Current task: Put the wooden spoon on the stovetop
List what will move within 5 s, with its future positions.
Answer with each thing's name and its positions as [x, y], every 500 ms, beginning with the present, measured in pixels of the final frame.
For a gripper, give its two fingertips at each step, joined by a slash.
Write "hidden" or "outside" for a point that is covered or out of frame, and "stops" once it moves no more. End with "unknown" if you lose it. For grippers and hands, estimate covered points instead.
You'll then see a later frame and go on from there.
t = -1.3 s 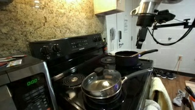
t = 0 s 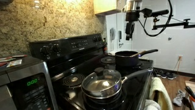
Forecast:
wooden spoon: [133, 56] [133, 56] [133, 56] [133, 56] [133, 56] [132, 56] [132, 50] [131, 45] [129, 42] [122, 47] [114, 52]
gripper: [130, 38]/[128, 40] [140, 39]/[134, 41] [144, 43]/[138, 45] [148, 47]/[140, 50] [151, 50]/[143, 52] [149, 53]/[146, 54] [149, 53]/[147, 54] [146, 46]/[143, 47] [146, 34]/[144, 35] [136, 33]/[134, 34] [130, 47]/[129, 48]

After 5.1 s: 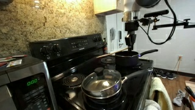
wooden spoon: [112, 53] [119, 65] [124, 68] [126, 70] [127, 72] stops
gripper: [132, 50]/[130, 51] [140, 61]/[139, 63] [147, 66]/[146, 68] [155, 72]/[154, 74] [154, 77]/[153, 79] [153, 78]/[153, 80] [153, 77]/[152, 78] [153, 77]/[152, 79] [153, 77]/[152, 80] [155, 70]/[152, 75] [158, 63]/[156, 66]

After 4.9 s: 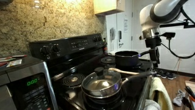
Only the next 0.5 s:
gripper: [158, 64]/[156, 68] [153, 54]/[152, 57]

